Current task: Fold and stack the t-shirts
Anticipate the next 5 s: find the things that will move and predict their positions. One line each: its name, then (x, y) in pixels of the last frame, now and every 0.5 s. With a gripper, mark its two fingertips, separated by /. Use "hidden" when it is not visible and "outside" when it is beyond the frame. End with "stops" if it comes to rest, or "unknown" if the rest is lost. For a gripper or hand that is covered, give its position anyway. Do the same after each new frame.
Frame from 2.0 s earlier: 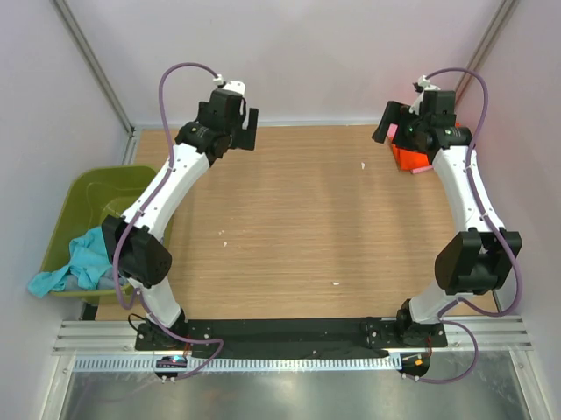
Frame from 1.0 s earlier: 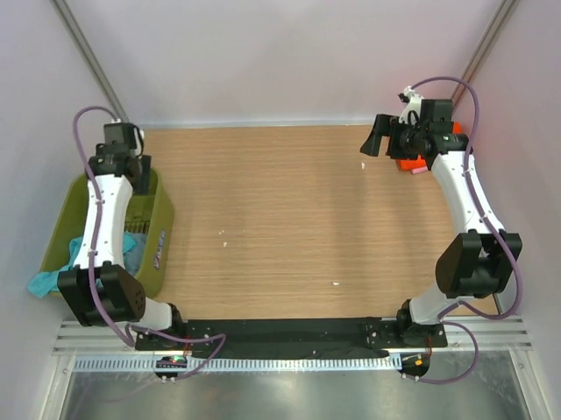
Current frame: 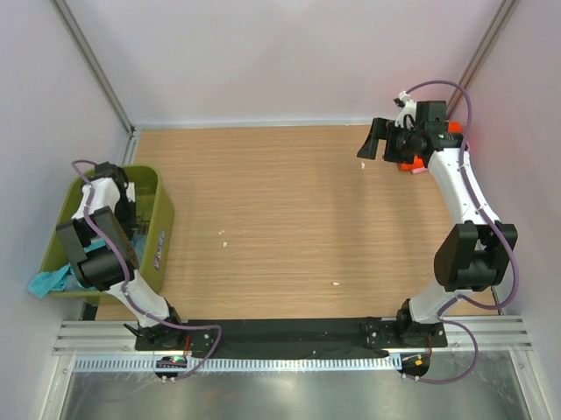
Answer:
turquoise t-shirt: (82, 261) (122, 251) (204, 235) (286, 218) stops
robot's left gripper: (127, 243)/(128, 243) (107, 163)/(107, 163) (226, 99)/(226, 99) (252, 125)/(274, 142) (238, 215)/(257, 226) (204, 217)/(221, 217) (200, 213)/(217, 211) (199, 211)/(216, 209) stops
robot's right gripper: (359, 155)/(384, 159) (359, 157)/(384, 161) (362, 160)/(387, 163) (374, 164)/(399, 169) (305, 218)/(319, 198) (284, 217)/(293, 197) (268, 227)/(275, 209) (272, 206)/(272, 206) (272, 206)/(277, 196) (268, 211)/(273, 202) (270, 208)/(270, 208)

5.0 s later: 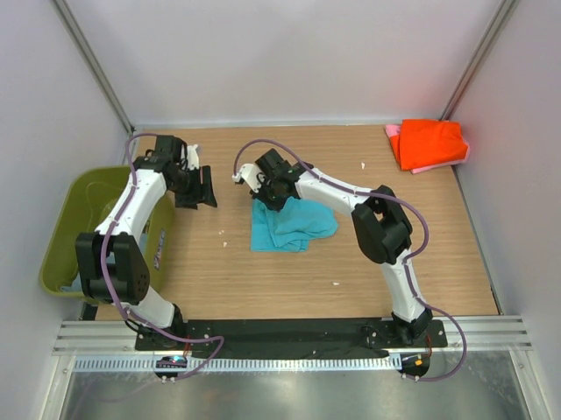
turquoise t-shirt: (289, 221) (289, 221) (289, 221) (289, 221) (289, 221) (259, 190) (286, 198) (292, 200) stops
robot's right gripper: (270, 208)/(270, 208) (265, 209)/(270, 198) (263, 213)/(268, 203) (266, 210)/(269, 203) (267, 204)/(268, 203) (285, 143)/(286, 143) (359, 197)/(367, 189) (317, 164)/(331, 152) (278, 183)/(288, 172) (282, 181)/(288, 173) (291, 168)/(291, 168)

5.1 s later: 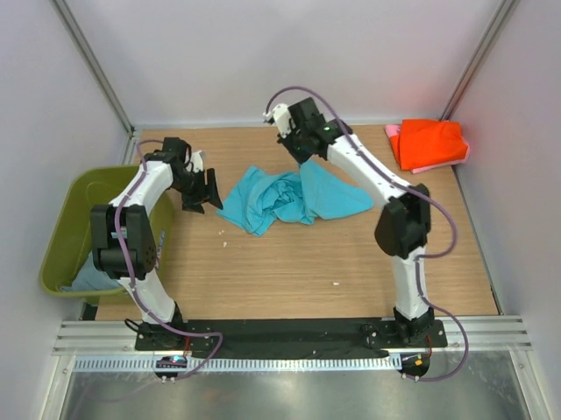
turquoise t-shirt: (293, 197) (286, 191) (295, 203) (295, 203) (296, 198) (296, 185) (297, 172) (311, 177) stops
robot's left gripper: (206, 212)/(222, 207) (207, 208)/(223, 203) (205, 208)/(222, 203) (187, 206)/(204, 201) (183, 209)/(200, 203) (185, 210)/(202, 204) (231, 199)/(244, 198) (272, 208)/(285, 212) (246, 210)/(261, 214) (199, 197)/(215, 195) (194, 196)/(209, 193)
robot's right gripper: (295, 156)/(295, 155) (357, 141)/(357, 141) (318, 173)/(328, 160) (269, 204)/(270, 190) (256, 210)/(256, 195) (251, 187)/(251, 186) (275, 87)/(275, 86) (320, 122)/(320, 121) (307, 140)/(318, 124) (264, 200)/(269, 186) (273, 203)/(277, 189)

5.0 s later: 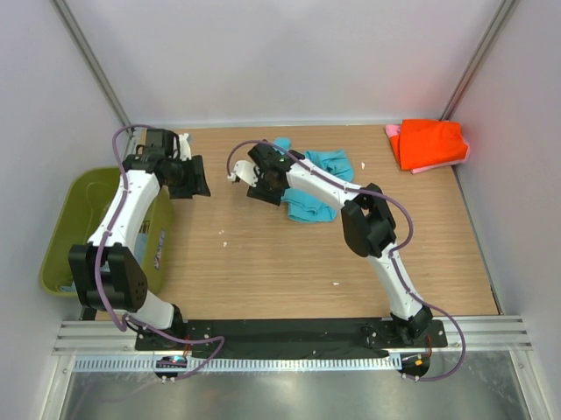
turquoise t-shirt: (312, 179) (312, 179) (306, 179) (303, 176) (318, 170) (319, 167) (319, 167) (314, 171) (308, 173) (310, 154) (306, 159)
robot's left gripper: (194, 196)/(209, 194) (195, 196)/(210, 192) (201, 196)/(216, 193) (248, 190)/(262, 190) (267, 192)/(280, 194) (304, 218)/(315, 227) (297, 215)/(305, 221) (269, 199)/(269, 199) (241, 142)/(241, 142) (224, 114)/(224, 114) (208, 100)/(208, 100)
robot's right gripper: (272, 203)/(276, 188) (278, 201)/(280, 196) (282, 169)/(282, 169) (338, 102)/(338, 102) (391, 99)/(391, 99) (382, 90)/(383, 90) (380, 90)/(381, 90) (386, 95)/(387, 94) (402, 76)/(402, 76) (420, 61)/(420, 61) (445, 44)/(445, 44)

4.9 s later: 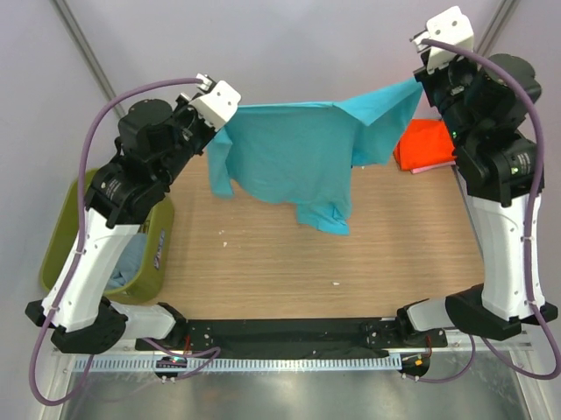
turquoise t-shirt: (306, 149) (308, 182) (302, 200) (299, 212) (299, 212) (299, 212) (299, 212) (299, 212) (299, 210) (299, 199) (304, 172)
robot's left gripper: (206, 109)/(206, 109) (221, 123)/(221, 123) (244, 177)/(245, 179) (233, 168)/(249, 173) (245, 187)/(256, 186) (246, 181)/(255, 181) (242, 180)/(252, 181) (245, 181)/(250, 182) (249, 182)/(249, 182) (226, 138)/(226, 138) (205, 110)/(205, 110)
robot's right gripper: (436, 56)/(436, 56) (406, 80)/(406, 80) (361, 144)/(361, 144) (365, 144)/(365, 144) (365, 148)/(365, 148) (365, 146)/(366, 146) (365, 144)/(365, 144) (365, 144)/(365, 144) (365, 145)/(365, 145) (373, 128)/(373, 128) (411, 75)/(411, 75)

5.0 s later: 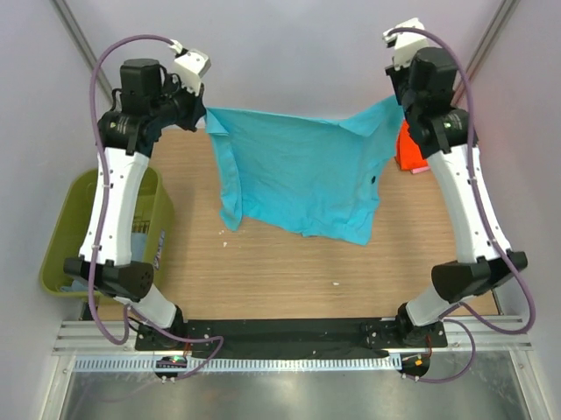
turquoise t-shirt: (304, 171) (307, 163) (314, 209) (324, 256) (305, 260) (302, 239) (301, 215) (298, 205) (295, 198) (293, 196) (296, 201)
robot's left gripper: (205, 110)/(205, 110) (181, 122)/(181, 122) (139, 147)/(139, 147) (203, 177)/(203, 177) (225, 189)/(225, 189) (225, 163)/(225, 163) (221, 148)/(221, 148) (219, 140)/(219, 140) (219, 124)/(219, 124) (215, 130)/(219, 136) (203, 145)/(219, 144)
robot's right gripper: (411, 75)/(411, 75) (453, 83)/(454, 83) outside (434, 124)/(435, 124) (376, 160)/(376, 160) (365, 127)/(365, 127) (362, 127)/(362, 127) (362, 118)/(362, 118) (360, 118)/(361, 117) (364, 103)/(364, 102) (362, 112)/(362, 111)

